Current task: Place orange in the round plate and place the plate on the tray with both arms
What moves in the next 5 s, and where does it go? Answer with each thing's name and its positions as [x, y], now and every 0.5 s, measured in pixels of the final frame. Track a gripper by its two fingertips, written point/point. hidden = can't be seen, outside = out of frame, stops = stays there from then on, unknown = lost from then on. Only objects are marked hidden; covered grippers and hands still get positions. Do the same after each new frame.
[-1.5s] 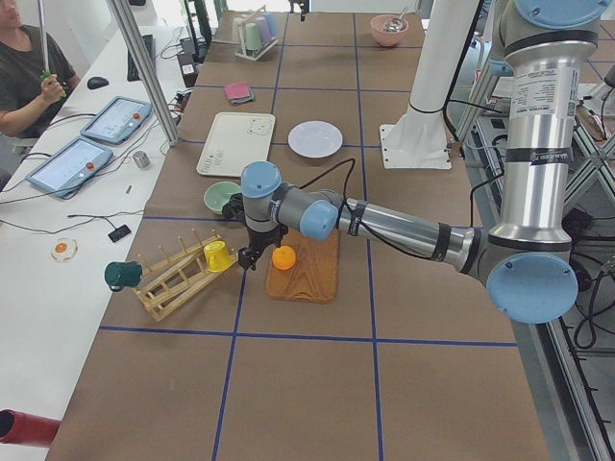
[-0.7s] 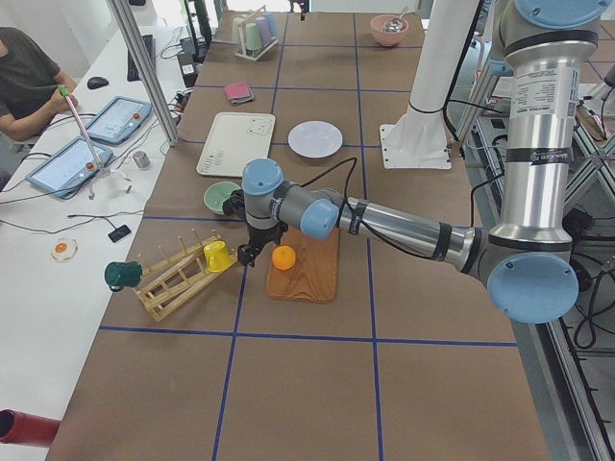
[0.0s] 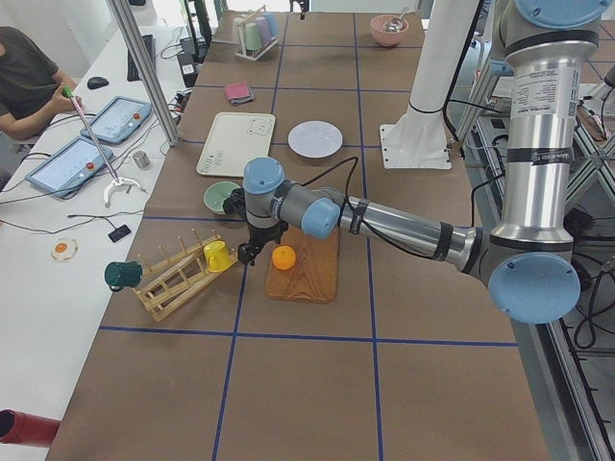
orange: [283, 257] [283, 257] [283, 257] [283, 257] [283, 257] [283, 257] [283, 257] [283, 256] [281, 252] [283, 231] [288, 183]
robot's left gripper: [252, 263]/[276, 244] [256, 263]/[279, 242] [258, 257]/[277, 234] [256, 255]/[276, 233] [263, 254]/[283, 233] [268, 259]/[287, 239] [271, 262]/[290, 244] [272, 266]/[291, 248] [272, 269]/[290, 252] [267, 237]/[281, 222] [273, 180]/[282, 164]

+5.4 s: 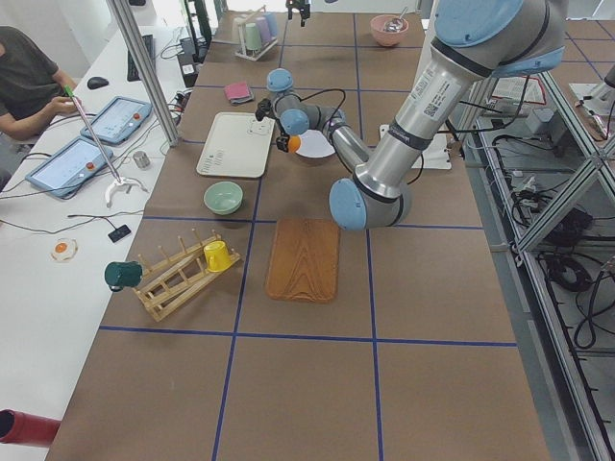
orange: [292, 143] [305, 139] [314, 137] [314, 138] [314, 139] [314, 139] [313, 139] hidden hidden hidden hidden
robot's left gripper: [286, 152]/[294, 138] [303, 142]/[309, 130] [311, 145]/[317, 134] [310, 146]/[316, 135] [309, 146]/[316, 133] [302, 144]/[311, 129] [286, 157]/[296, 140] [270, 169]/[282, 152] [263, 173]/[275, 156] [260, 178]/[273, 161] [260, 181]/[273, 164]
robot's right gripper: [302, 27]/[290, 21] [302, 29]/[291, 23] [302, 29]/[291, 23] [304, 30]/[292, 25] [301, 32]/[289, 26] [301, 33]/[289, 28] [309, 50]/[299, 46] [315, 87]/[308, 81] [314, 100]/[313, 100] [312, 103]/[315, 108] [315, 111]/[321, 116]

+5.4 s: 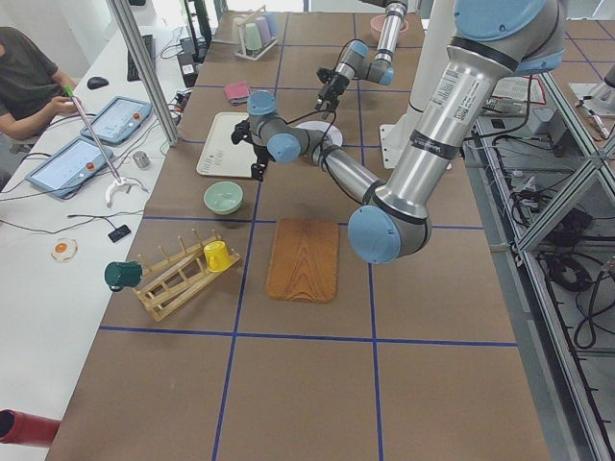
orange: hidden hidden hidden hidden hidden hidden hidden [239, 129] [232, 132] [225, 137] [226, 139]
round white plate: [315, 139] [315, 139] [315, 139] [315, 138] [314, 137] [306, 135] [282, 133] [257, 131] [238, 134] [230, 139] [232, 142]
robot's right gripper: [316, 110]/[322, 119] [319, 111]/[325, 120] [318, 114]/[324, 123] [316, 121]/[320, 127] [317, 125]/[318, 126] [316, 121]/[316, 122] [309, 115]/[309, 116] [277, 118]/[278, 118] [249, 119]/[249, 120] [243, 125]/[244, 126] [247, 118]/[254, 125]

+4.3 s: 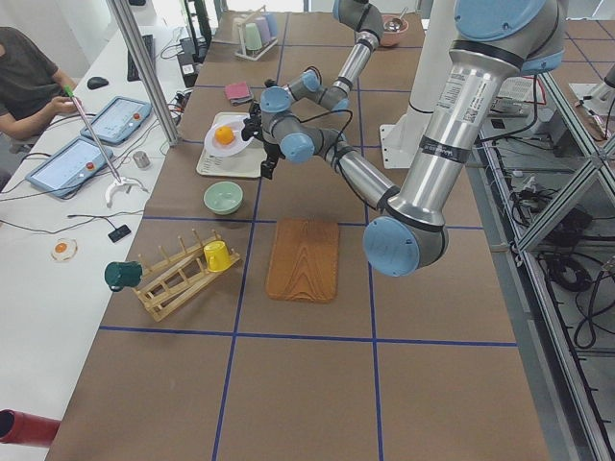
robot's left gripper: [269, 178]/[282, 160] [270, 179]/[282, 160] [270, 179]/[282, 161] [267, 183]/[280, 165] [250, 200]/[268, 183] [236, 222]/[259, 207] [226, 247]/[251, 229] [223, 275]/[246, 252] [236, 283]/[261, 261] [247, 288]/[271, 265] [241, 288]/[266, 266]
robot's right gripper: [244, 123]/[245, 124] [243, 125]/[246, 128] [263, 104]/[273, 116] [290, 94]/[296, 101] [294, 74]/[290, 72] [292, 51]/[283, 45] [297, 30]/[286, 23] [301, 22]/[292, 15] [307, 20]/[298, 13] stops

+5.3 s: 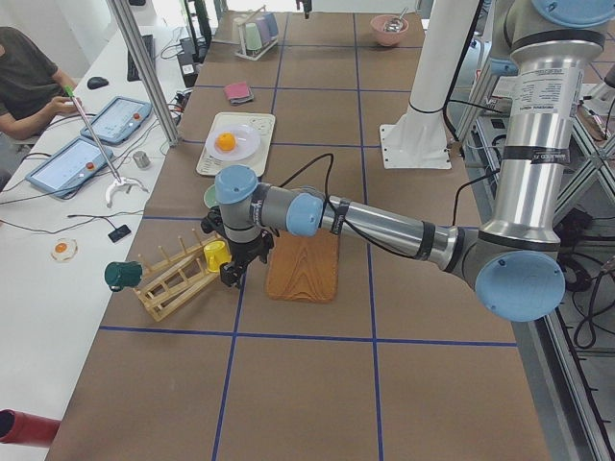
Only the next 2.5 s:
robot's left gripper: [238, 286]/[262, 264] [231, 286]/[256, 264] [222, 277]/[248, 256] [222, 277]/[247, 256] [218, 280]/[244, 259] [215, 274]/[241, 254]

